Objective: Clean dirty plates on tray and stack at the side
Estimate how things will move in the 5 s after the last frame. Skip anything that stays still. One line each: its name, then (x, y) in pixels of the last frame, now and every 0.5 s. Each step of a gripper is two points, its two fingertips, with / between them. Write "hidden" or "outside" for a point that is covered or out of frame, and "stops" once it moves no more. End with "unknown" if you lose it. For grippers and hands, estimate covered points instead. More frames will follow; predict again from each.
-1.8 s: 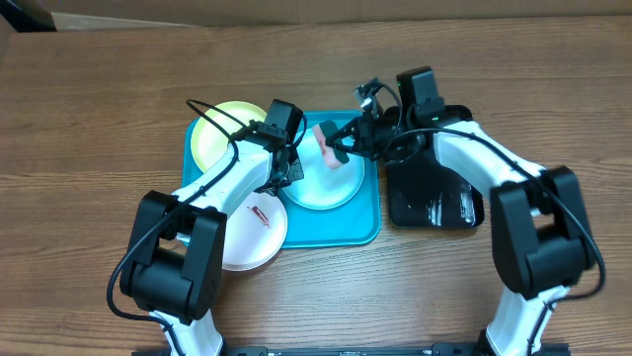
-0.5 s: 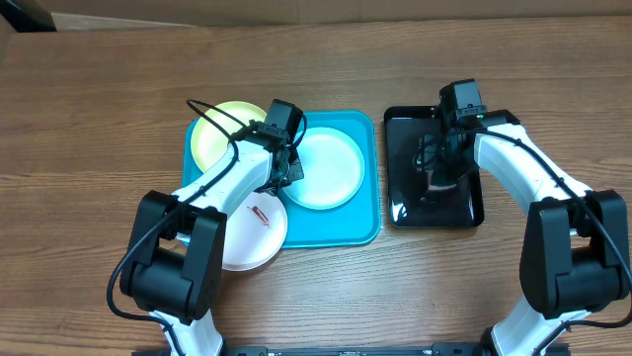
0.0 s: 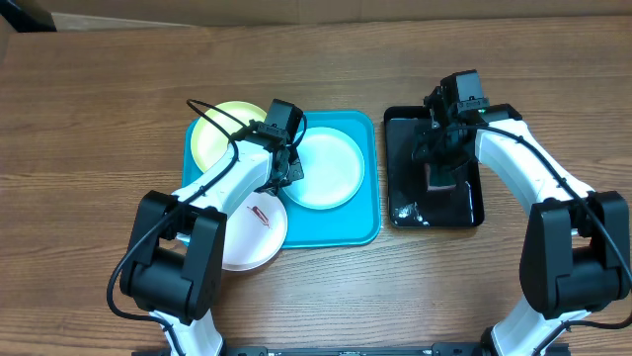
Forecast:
light blue plate: (323, 168) (323, 168) (323, 168) (323, 168) (323, 168) (323, 168) (323, 168) (322, 167) (321, 163) (316, 155) (314, 142)
robot's left gripper: (276, 177)/(277, 177) (276, 177)/(277, 177) (276, 177)/(277, 177) (276, 177)/(277, 177) (276, 177)/(277, 177) (276, 177)/(277, 177) (275, 178)/(277, 177) (275, 178)/(278, 177) (276, 177)/(276, 177) (268, 154)/(268, 154) (264, 140)/(264, 140)
robot's right gripper: (416, 152)/(421, 152) (400, 154)/(401, 154) (396, 150)/(397, 150) (397, 154)/(397, 154) (390, 163)/(390, 163) (381, 165)/(381, 165) (388, 162)/(390, 162) (444, 135)/(453, 139) (476, 129)/(511, 149) (482, 129)/(522, 151) (488, 126)/(527, 150)

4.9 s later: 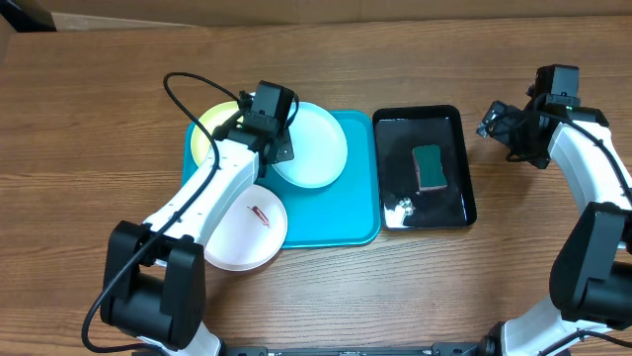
light blue plate: (307, 144) (339, 134) (371, 123) (404, 115) (415, 110) (409, 103) (367, 97) (300, 91) (142, 110) (102, 152) (120, 162)
robot's left gripper: (264, 146)/(264, 146) (265, 109)/(265, 109) (305, 94)/(305, 94) (360, 111)/(360, 111) (380, 110)/(381, 110) (377, 105)/(377, 105) (381, 123)/(381, 123) (291, 103)/(291, 103) (108, 146)/(108, 145) (68, 184)/(68, 184) (86, 193)/(87, 193)
robot's right gripper: (484, 127)/(524, 150) (497, 126)/(535, 152) stops

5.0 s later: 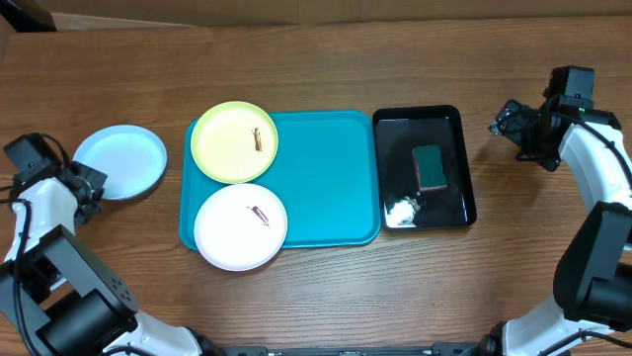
light blue plate: (120, 162) (128, 161) stops
yellow plate: (234, 142) (234, 142) (234, 142) (236, 142) (242, 142) (261, 142) (319, 159) (332, 169) (333, 167) (326, 165) (320, 164)
robot's left gripper: (86, 193)/(87, 193) (94, 189)/(98, 182) (139, 142)/(157, 128) (180, 139)/(200, 132) (195, 154)/(199, 152) (218, 155)/(219, 155) (275, 164)/(276, 164) (286, 171)/(294, 169) (287, 168)/(290, 168) (282, 171)/(282, 171) (276, 172)/(276, 172)

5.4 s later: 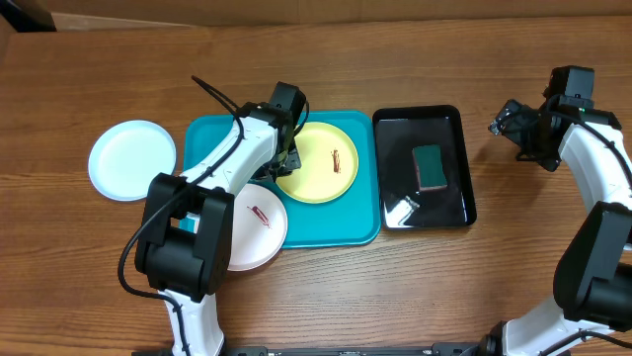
robot's right gripper: (497, 126)/(535, 152) (475, 134)/(508, 159) (425, 152)/(463, 158) (410, 165)/(449, 163) (411, 168)/(446, 166) (415, 168)/(445, 166) (418, 166)/(441, 165) (418, 170)/(441, 168) (424, 174)/(426, 174) (422, 168)/(424, 168) (424, 168)/(424, 168)

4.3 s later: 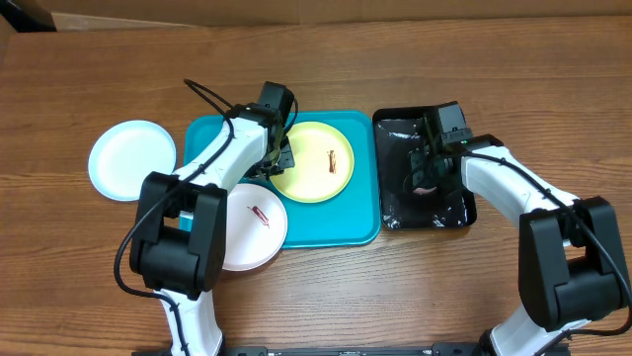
green and pink sponge: (425, 175) (424, 173) (423, 171) (423, 169) (426, 163) (422, 177) (389, 168) (357, 158) (344, 156) stops
robot's left gripper: (264, 170)/(268, 169) (268, 167)/(268, 167) (273, 169)/(274, 169) stops
robot's right gripper: (423, 173)/(424, 173) (423, 169)/(424, 169) (424, 164)/(425, 164) (421, 167)/(423, 167) (424, 157)/(425, 157) (423, 174)/(423, 174) (402, 131)/(402, 131) (342, 141)/(342, 141) (347, 154)/(348, 154) (349, 149)/(349, 149) (352, 156)/(354, 156)

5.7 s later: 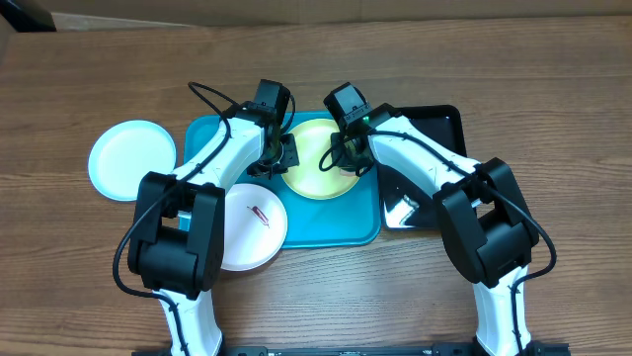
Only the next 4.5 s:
green and pink sponge: (349, 158) (348, 159) (334, 158) (321, 156) (358, 164) (394, 171) (424, 176) (424, 173) (425, 170) (426, 168)
robot's right gripper: (351, 157)/(355, 157) (352, 157)/(353, 157) (342, 161)/(343, 161) (320, 160)/(320, 160) (392, 152)/(392, 152) (416, 169)/(428, 169) (412, 172)/(434, 173) (418, 175)/(430, 176) (423, 175)/(424, 175) (428, 150)/(428, 150)

